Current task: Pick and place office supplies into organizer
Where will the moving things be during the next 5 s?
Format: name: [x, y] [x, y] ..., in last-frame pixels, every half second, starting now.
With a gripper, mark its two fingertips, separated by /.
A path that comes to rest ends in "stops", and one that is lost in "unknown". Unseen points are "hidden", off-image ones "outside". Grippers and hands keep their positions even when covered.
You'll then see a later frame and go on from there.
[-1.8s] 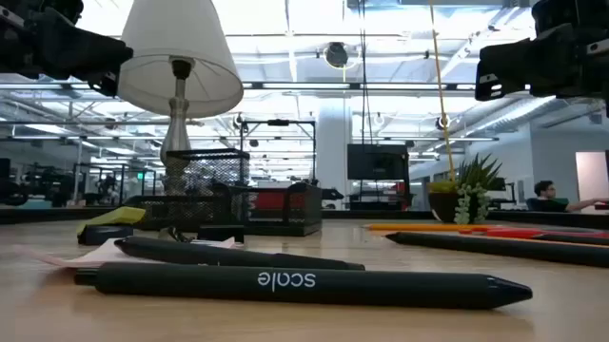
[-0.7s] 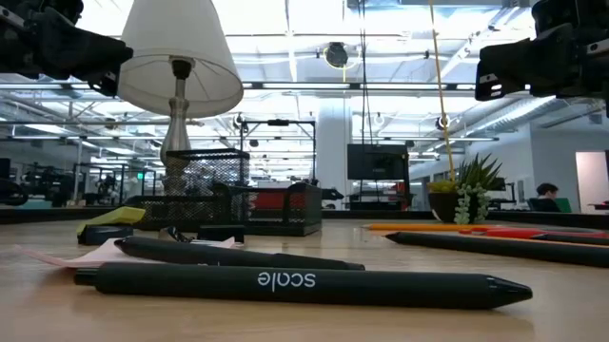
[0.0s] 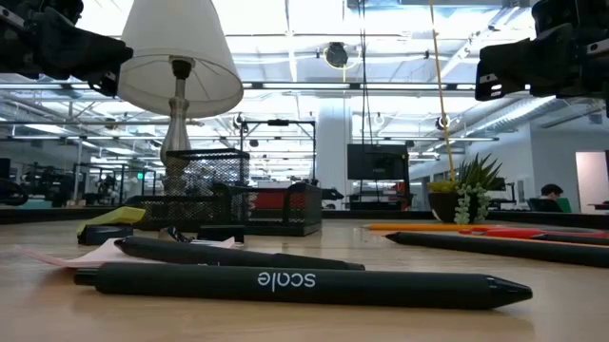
robot's left gripper: [134, 55]/[127, 50] [134, 55]/[127, 50] [134, 56]/[127, 51] [137, 21]/[131, 13] [140, 15]/[134, 7] [150, 36]/[145, 27] [155, 44]/[150, 36] [121, 35]/[111, 24] [91, 92]/[78, 83] [108, 137]/[69, 114] [121, 188]/[86, 178]
robot's right gripper: [485, 73]/[485, 73] [485, 53]/[485, 53] [472, 71]/[472, 71] [498, 8]/[498, 8] outside [285, 20]/[286, 38] [146, 36]/[169, 64] [146, 76]/[168, 98] [225, 47]/[237, 68] [374, 49]/[376, 65] [411, 56]/[408, 75]

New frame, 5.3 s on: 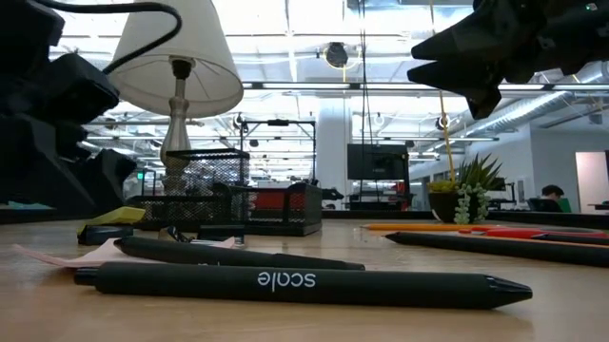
yellow sticky note: [111, 219] [110, 219] [108, 218] [110, 218] [132, 196] [164, 167] [178, 174] [176, 184] hidden hidden hidden
large black binder clip: [106, 235] [101, 236] [95, 236] [91, 236] stops
robot's left gripper: [124, 217]/[88, 212] [137, 246]/[100, 248] [133, 236]/[94, 234] [123, 232]/[104, 231] [145, 214]/[131, 212] [194, 163]/[190, 162] [202, 177]/[201, 177] [197, 184]/[197, 183] [199, 179]/[195, 163] [201, 112]/[173, 77] [186, 100]/[145, 65]
robot's right gripper: [411, 56]/[407, 75] [410, 54]/[407, 74] [410, 55]/[407, 74] [411, 57]/[407, 76] [411, 57]/[407, 76] [411, 57]/[407, 76] [411, 56]/[407, 76] [410, 61]/[407, 80] [410, 61]/[407, 80] [422, 88]/[417, 105] [425, 99]/[420, 115]

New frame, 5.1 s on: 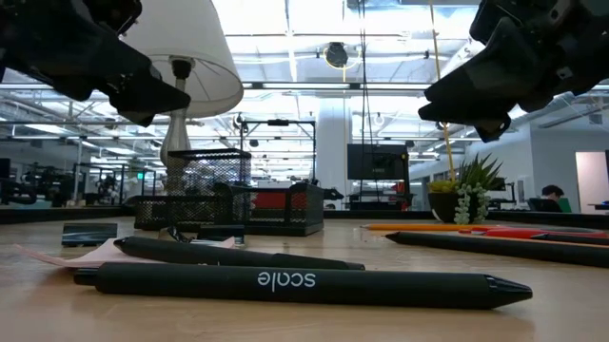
robot's left gripper: [189, 101]/[149, 67] [177, 111]/[132, 75] [137, 169]/[78, 142] [147, 148]/[78, 135] [126, 141]/[31, 129] [129, 137]/[40, 117] [107, 135]/outside [95, 153]/outside [114, 189]/[3, 192] [115, 208]/[4, 219] [128, 245]/[22, 254]
robot's right gripper: [425, 99]/[420, 115] [421, 86]/[415, 104] stops

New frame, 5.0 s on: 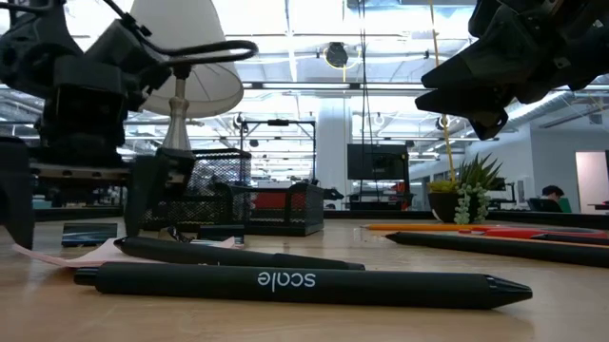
large black binder clip: [89, 235] [89, 235] [89, 235] [77, 235] [81, 236] [84, 235] [91, 228] [109, 192] [168, 155] [185, 167] hidden
robot's left gripper: [128, 245]/[22, 254] [111, 261]/outside [107, 263]/outside [89, 263]/[31, 265] [106, 250]/[53, 247] [116, 249]/[40, 248] [122, 250]/[77, 249] [149, 196]/[111, 194] [198, 149]/[183, 147] [205, 177]/[199, 178] [208, 175]/[201, 179]

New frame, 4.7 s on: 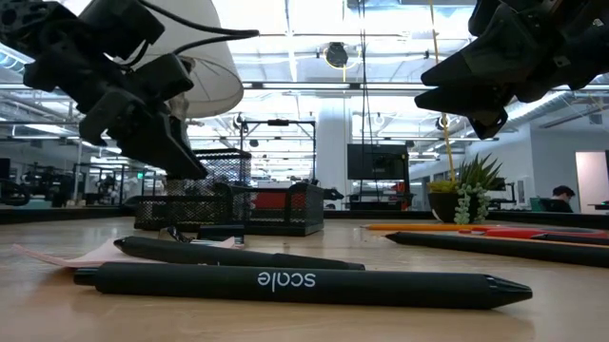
robot's left gripper: [206, 176]/[200, 178] [207, 175]/[199, 176] [187, 135]/[170, 131] [202, 118]/[199, 110] [188, 125]/[185, 117] [216, 176]/[215, 172] [151, 185]/[146, 184] [159, 196]/[138, 197] [173, 223]/[157, 229] [179, 220]/[154, 232] [188, 237]/[162, 249]

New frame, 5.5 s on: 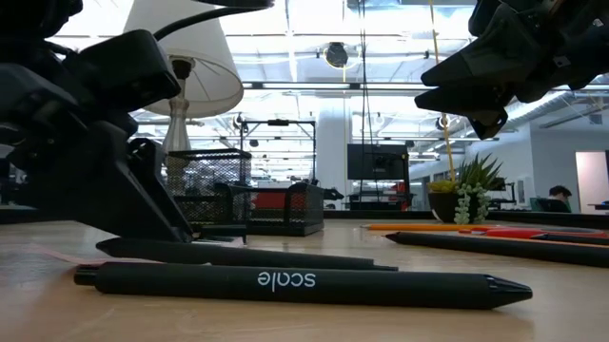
black binder clip with silver handles: [194, 237] [183, 230] [180, 190] [176, 169] [175, 175] hidden hidden hidden hidden hidden hidden
robot's left gripper: [187, 237]/[171, 244] [179, 229]/[172, 230] [163, 189]/[164, 183] [164, 165]/[175, 158] [160, 175]/[175, 171] [163, 176]/[184, 170] [167, 167]/[196, 137] [170, 147]/[203, 102] [182, 165]/[227, 126] [198, 201]/[258, 177] [192, 223]/[253, 208]

